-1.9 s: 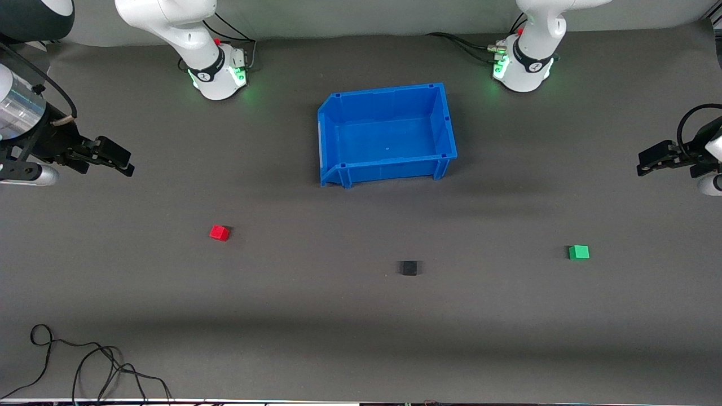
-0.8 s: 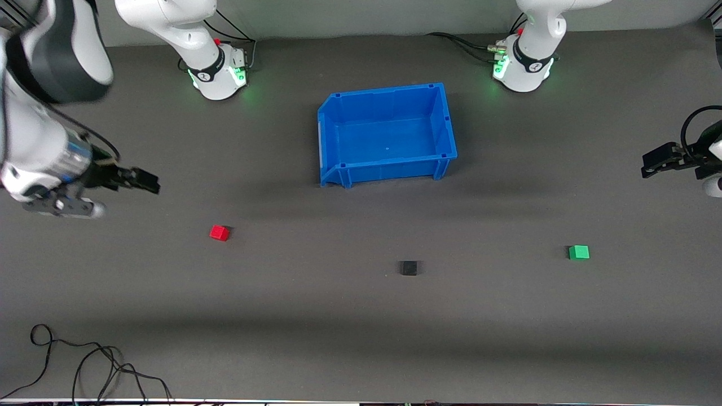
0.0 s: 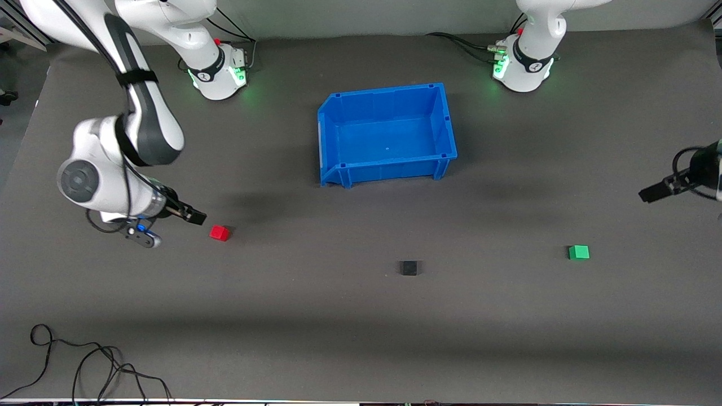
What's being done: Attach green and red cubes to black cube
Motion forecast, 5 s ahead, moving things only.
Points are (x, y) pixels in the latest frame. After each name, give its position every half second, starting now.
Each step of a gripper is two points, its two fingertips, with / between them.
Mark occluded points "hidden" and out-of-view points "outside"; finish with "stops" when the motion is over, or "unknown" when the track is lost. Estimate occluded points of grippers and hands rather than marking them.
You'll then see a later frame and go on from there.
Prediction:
red cube: (220, 233) (222, 235) (223, 234) (224, 233) (222, 236) (249, 235) (279, 245) (309, 256) (337, 263) (358, 263) (379, 264)
green cube: (579, 253) (579, 253) (579, 253) (579, 253) (579, 253) (579, 255) (552, 258) (525, 261) (496, 263) (466, 263) (435, 264)
robot's left gripper: (644, 196)/(685, 179) (623, 221)/(650, 193) (628, 255)/(634, 221) (617, 271)/(615, 238) (596, 273)/(592, 242) (585, 269)/(583, 249) (582, 266)/(580, 254) (544, 269)/(542, 257) (496, 269)/(494, 257) (455, 268)/(453, 256) (438, 273)/(436, 261)
robot's right gripper: (177, 201)/(203, 216) (198, 212)/(221, 229) (206, 229)/(229, 243) (216, 232)/(231, 241) (218, 237)/(227, 244) (246, 233)/(253, 244) (275, 240)/(279, 252) (309, 245)/(310, 259) (338, 264)/(337, 278) (377, 265)/(375, 278) (383, 260)/(382, 273)

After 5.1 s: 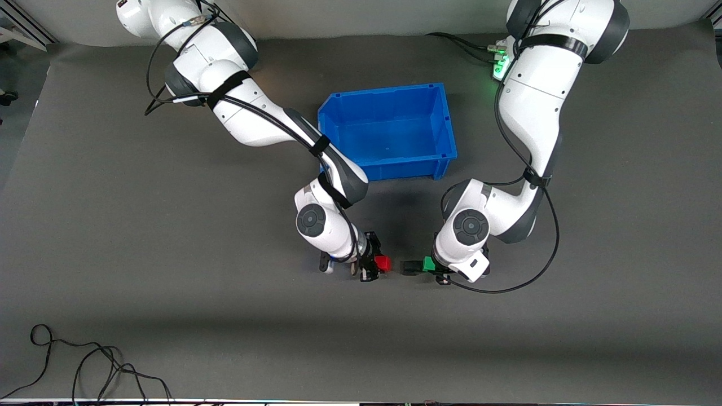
red cube: (382, 264) (385, 266) (388, 267) (391, 268) stops
robot's left gripper: (436, 273)/(435, 261) (434, 275)/(433, 263) (434, 281)/(432, 264) (442, 291)/(440, 261) (491, 313)/(485, 280) (514, 319)/(507, 285) (495, 313)/(491, 279) (493, 311)/(489, 277) (495, 311)/(491, 278) (482, 308)/(478, 274) (449, 273)/(449, 263)
robot's right gripper: (384, 260)/(383, 272) (386, 264)/(385, 276) (390, 265)/(388, 278) (392, 264)/(390, 278) (394, 255)/(391, 285) (390, 257)/(388, 290) (377, 256)/(376, 287) (377, 255)/(379, 284) (386, 261)/(386, 289) (383, 275)/(380, 302) (387, 276)/(384, 302)

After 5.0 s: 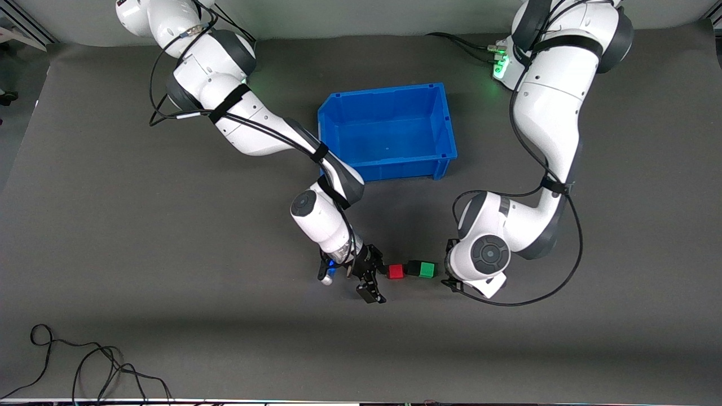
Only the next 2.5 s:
robot's left gripper: (449, 272)/(448, 263) (441, 264)/(441, 264) (460, 278)/(460, 278) (577, 271)/(577, 271) (653, 212)/(654, 212) (684, 205)/(713, 202)
robot's right gripper: (387, 276)/(384, 302) (393, 272)/(390, 299) (387, 277)/(383, 306) (345, 254)/(343, 282) (281, 208)/(293, 236) (185, 174)/(214, 193)

